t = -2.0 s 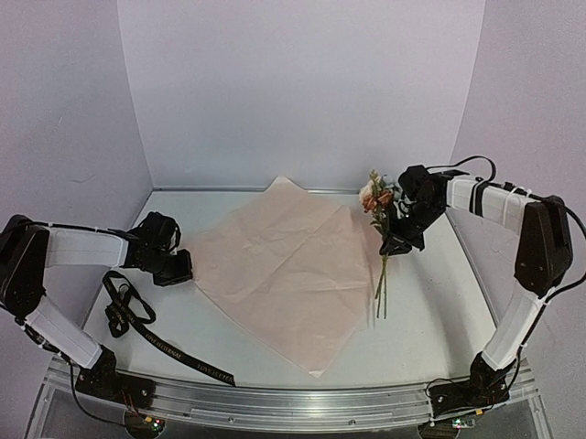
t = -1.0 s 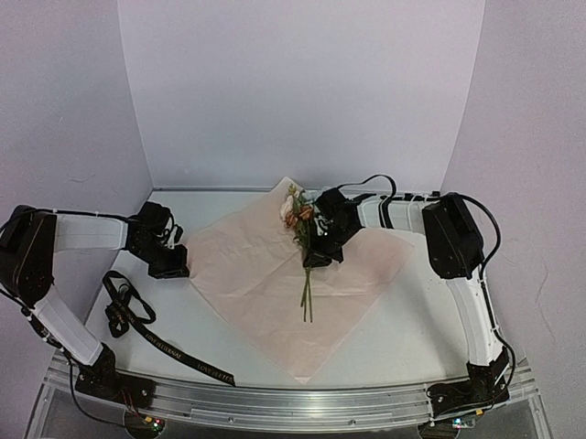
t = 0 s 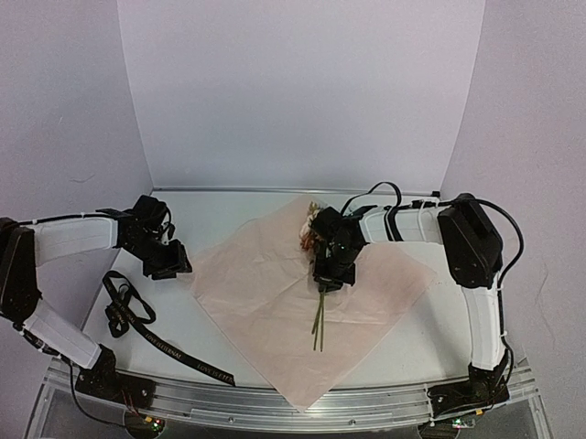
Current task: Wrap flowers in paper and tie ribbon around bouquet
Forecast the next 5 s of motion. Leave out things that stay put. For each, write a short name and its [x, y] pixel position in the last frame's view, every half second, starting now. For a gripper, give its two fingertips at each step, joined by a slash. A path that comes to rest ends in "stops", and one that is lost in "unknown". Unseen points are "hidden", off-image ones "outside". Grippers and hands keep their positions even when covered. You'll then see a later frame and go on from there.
artificial flower bouquet: [325, 254] [313, 243] [305, 233] stops
left gripper: [191, 272]/[190, 268] [223, 283]/[221, 279] [234, 299]/[233, 294] stops
right gripper: [319, 290]/[325, 292] [310, 275]/[316, 277] [303, 263]/[310, 265] [305, 261]/[315, 263] [303, 256]/[322, 258] [304, 254]/[322, 258] [303, 250]/[319, 254] [312, 240]/[321, 249] [311, 239]/[320, 248] [309, 239]/[318, 249] [311, 233]/[320, 243]

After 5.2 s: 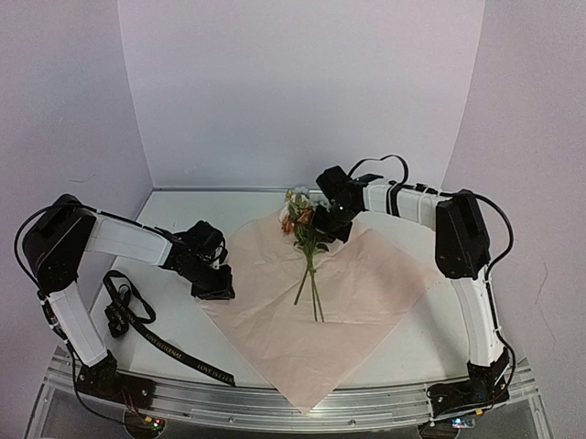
left gripper: [234, 298]/[233, 294] [234, 298]/[233, 294] [234, 298]/[233, 294] [234, 298]/[233, 294] [234, 298]/[233, 294] [234, 298]/[233, 294] [235, 298]/[234, 293] [235, 298]/[234, 294] [231, 303]/[230, 299] [225, 307]/[224, 302] [218, 308]/[217, 303]
right gripper: [312, 230]/[320, 241] [311, 229]/[321, 241] [311, 236]/[321, 247] [310, 239]/[318, 249] [311, 243]/[316, 248] [315, 238]/[319, 242] [315, 246]/[320, 250] [316, 266]/[322, 270] [324, 318]/[331, 321] [324, 379]/[345, 383] [301, 403]/[328, 409]

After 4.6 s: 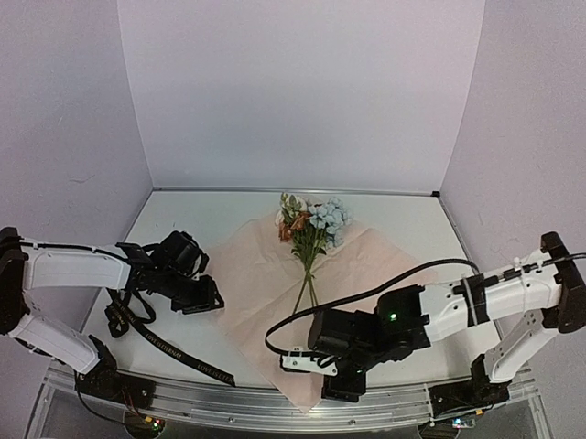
left gripper: [223, 307]/[223, 303] [216, 308]/[215, 304] [216, 309]/[215, 305] [213, 309]/[212, 305] [201, 296]/[202, 291] [218, 293]/[220, 288] [217, 299]/[218, 294] [213, 306]/[214, 302] [210, 312]/[210, 308] stops
right gripper: [323, 396]/[350, 401] [293, 405]/[320, 412] [292, 407]/[318, 414] [298, 405]/[306, 408] [291, 370]/[295, 372] [279, 310]/[284, 312] [281, 297]/[290, 299] [284, 291]/[298, 293] [294, 291]/[310, 292] [326, 314]/[339, 309] [322, 304]/[331, 302]

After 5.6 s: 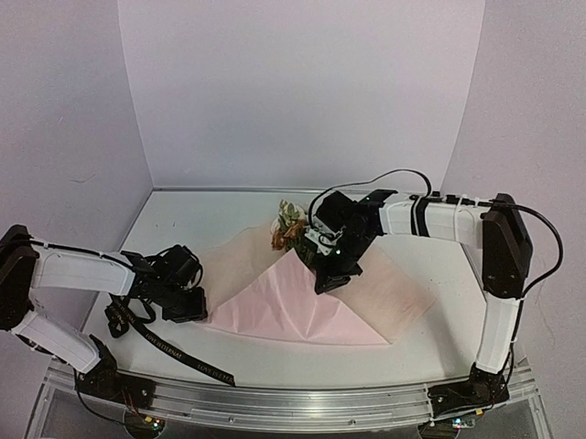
left gripper: [206, 318]/[206, 314] [218, 320]/[219, 315] [231, 321]/[232, 316] [244, 323]/[245, 317] [228, 334]/[230, 329] [231, 325]/[233, 320] [243, 329]/[245, 324] [245, 336]/[248, 330] stops
right gripper: [316, 292]/[320, 293] [316, 290]/[321, 290] [316, 287]/[321, 287] [317, 285]/[321, 285] [318, 295]/[322, 295] [313, 292]/[318, 292] [310, 288]/[314, 288] [311, 284]/[324, 283] [318, 311]/[332, 310] [323, 330]/[333, 329] [325, 331]/[333, 331]

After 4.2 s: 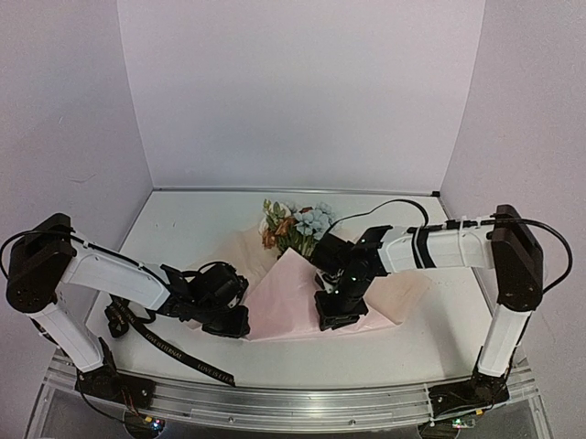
right gripper: [321, 329]/[333, 328] [324, 330]/[333, 330] [326, 331]/[333, 332] [354, 328]/[361, 331] [385, 326]/[391, 330] [396, 328]/[401, 332] [387, 320]/[392, 329] [387, 319]/[391, 331] [388, 320]/[392, 332] [387, 321]/[390, 331] [386, 321]/[388, 329]

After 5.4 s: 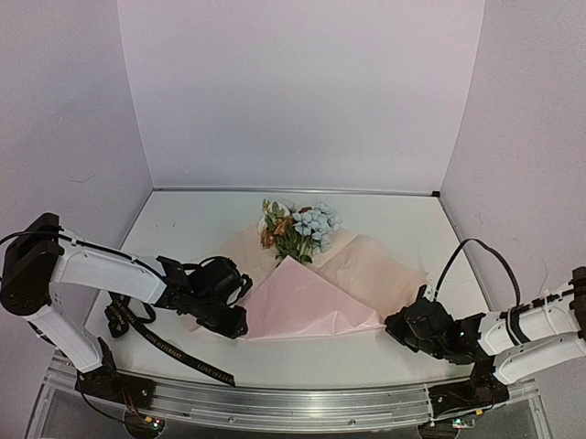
pink wrapping paper: [293, 285] [292, 283] [290, 282] [289, 281] [293, 286] [309, 293] [309, 295] [296, 298] [279, 301] [275, 300] [270, 299]
artificial flower bouquet: [299, 245] [298, 245] [298, 244] [300, 245] [305, 249] [311, 254] [313, 256] stops
left gripper: [244, 335]/[247, 330] [278, 335]/[280, 331] [311, 335]/[313, 331] [324, 333]/[327, 329] [319, 328]/[322, 323] [272, 345]/[275, 340] [255, 356]/[258, 352] [254, 355]/[257, 351] [254, 352]/[256, 348] [254, 321]/[255, 317] [261, 294]/[264, 290]
right gripper: [385, 320]/[385, 327] [381, 316]/[382, 322] [377, 311]/[380, 317] [374, 304]/[376, 310] [381, 306]/[383, 312] [402, 307]/[403, 312] [395, 308]/[398, 313] [348, 314]/[350, 319] [290, 322]/[291, 327] [281, 325]/[282, 329] [276, 325]/[277, 330]

